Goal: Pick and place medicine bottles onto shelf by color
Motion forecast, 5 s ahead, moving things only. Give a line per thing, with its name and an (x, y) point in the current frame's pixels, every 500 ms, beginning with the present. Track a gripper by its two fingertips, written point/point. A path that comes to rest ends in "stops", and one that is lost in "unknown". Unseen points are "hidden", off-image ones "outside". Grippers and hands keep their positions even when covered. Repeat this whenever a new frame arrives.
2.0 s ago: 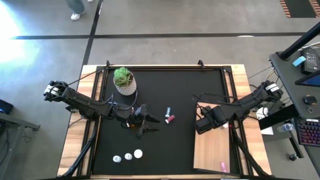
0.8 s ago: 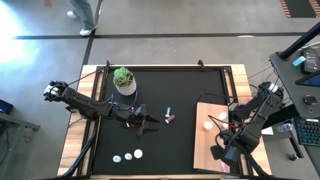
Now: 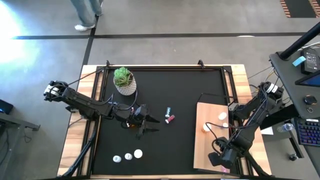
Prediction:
pink bottle with white cap: (223, 167) (223, 167) (223, 167) hidden hidden hidden hidden (221, 146) (191, 110) (170, 88) (168, 86)
left gripper: (161, 122)/(159, 130) (161, 122)/(159, 130) (161, 122)/(159, 130) (161, 122)/(159, 130) (161, 122)/(159, 130) (161, 122)/(160, 130) (161, 121)/(160, 129) (161, 118)/(160, 127) (161, 105)/(160, 116) (159, 95)/(161, 106) (159, 88)/(161, 98)
right gripper: (219, 165)/(228, 166) (219, 166)/(228, 167) (219, 166)/(228, 167) (220, 167)/(227, 167) (221, 167)/(226, 167) (221, 166)/(227, 166) (223, 159)/(229, 159) (219, 145)/(224, 147) (192, 107)/(195, 113) (173, 83)/(176, 89) (171, 81)/(173, 87)

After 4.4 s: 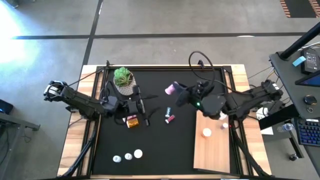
pink bottle with white cap: (171, 89) (168, 86) (165, 84) (163, 82) (164, 83) (165, 84) (167, 91) (154, 116) (150, 121) (145, 126) (142, 130)
left gripper: (159, 96)/(161, 107) (159, 90)/(161, 100) (159, 83)/(162, 92) (160, 79)/(162, 86) (161, 80)/(163, 87) (163, 82)/(165, 87) (164, 89)/(166, 95) (153, 114)/(153, 119) (148, 119)/(149, 124) (144, 123)/(146, 128) (141, 127)/(143, 132)
right gripper: (174, 83)/(176, 89) (171, 81)/(173, 87) (169, 80)/(171, 85) (167, 79)/(169, 84) (167, 79)/(169, 84) (167, 80)/(170, 85) (177, 78)/(176, 87) (183, 88)/(177, 94) (188, 90)/(182, 97) (193, 92)/(186, 99) (197, 93)/(190, 100)

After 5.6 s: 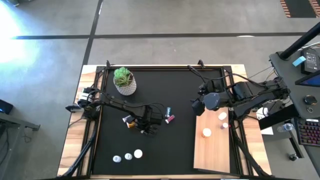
pink bottle with white cap: (143, 130) (138, 131) stops
left gripper: (142, 127)/(145, 132) (137, 129)/(140, 133) (136, 129)/(138, 135) (137, 129)/(139, 135) (137, 127)/(141, 134) (143, 124)/(143, 132) (140, 128)/(137, 136) (141, 134)/(137, 141) (142, 133)/(138, 141) (134, 142)/(130, 149) (134, 140)/(131, 147)
right gripper: (197, 93)/(190, 100) (197, 93)/(190, 100) (197, 93)/(190, 100) (197, 93)/(190, 101) (197, 93)/(190, 101) (186, 104)/(180, 112) (171, 115)/(168, 124) (164, 117)/(162, 128) stops

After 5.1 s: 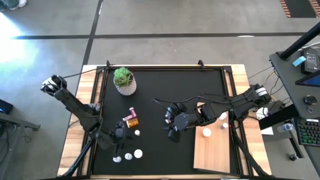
pink bottle with white cap: (138, 133) (138, 133) (138, 133) (138, 133) (139, 132) (149, 131) (160, 132) (161, 132) (161, 132) (161, 132) hidden
left gripper: (134, 138)/(132, 146) (133, 130)/(132, 138) (137, 129)/(135, 137) (138, 129)/(137, 136) (141, 129)/(140, 135) (151, 129)/(151, 134) (162, 129)/(161, 135) (162, 128)/(162, 136) (158, 126)/(158, 135) (148, 122)/(148, 130) (143, 121)/(144, 129)
right gripper: (166, 118)/(163, 129) (166, 118)/(163, 128) (166, 118)/(163, 128) (166, 118)/(163, 128) (166, 118)/(163, 128) (167, 118)/(165, 128) (168, 118)/(167, 127) (169, 118)/(167, 127) (167, 120)/(166, 129) (163, 124)/(162, 134) (161, 127)/(161, 136)

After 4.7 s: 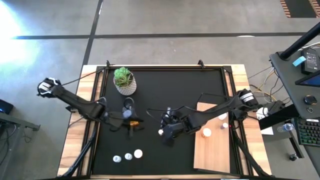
pink bottle with white cap: (161, 132) hidden hidden hidden hidden hidden hidden hidden (227, 158) (226, 155) (225, 153)
left gripper: (144, 120)/(145, 129) (143, 121)/(143, 130) (141, 123)/(142, 131) (141, 123)/(141, 132) (142, 123)/(142, 132) (146, 123)/(146, 131) (150, 122)/(150, 130) (161, 126)/(161, 134) (162, 125)/(162, 132) (162, 123)/(162, 129) (162, 121)/(162, 127)
right gripper: (161, 126)/(161, 136) (161, 127)/(161, 136) (161, 128)/(161, 136) (161, 129)/(161, 136) (164, 131)/(164, 137) (185, 141)/(185, 147) (206, 151)/(206, 156) (233, 163)/(235, 168) (227, 155)/(229, 161) (226, 152)/(228, 158) (225, 150)/(227, 156)

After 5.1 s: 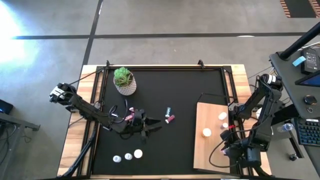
left gripper: (162, 120)/(162, 127) (162, 120)/(162, 127) (162, 120)/(162, 127) (162, 120)/(162, 127) (162, 120)/(162, 127) (162, 120)/(162, 127) (162, 119)/(162, 125) (162, 114)/(163, 120) (163, 105)/(165, 109) (163, 101)/(164, 106) (163, 100)/(163, 105)
right gripper: (225, 149)/(226, 155) (224, 149)/(226, 155) (223, 149)/(225, 155) (222, 149)/(224, 155) (221, 149)/(223, 155) (219, 149)/(223, 158) (220, 148)/(225, 156) (220, 146)/(226, 153) (220, 145)/(227, 150) (218, 149)/(226, 153) (217, 151)/(226, 155)

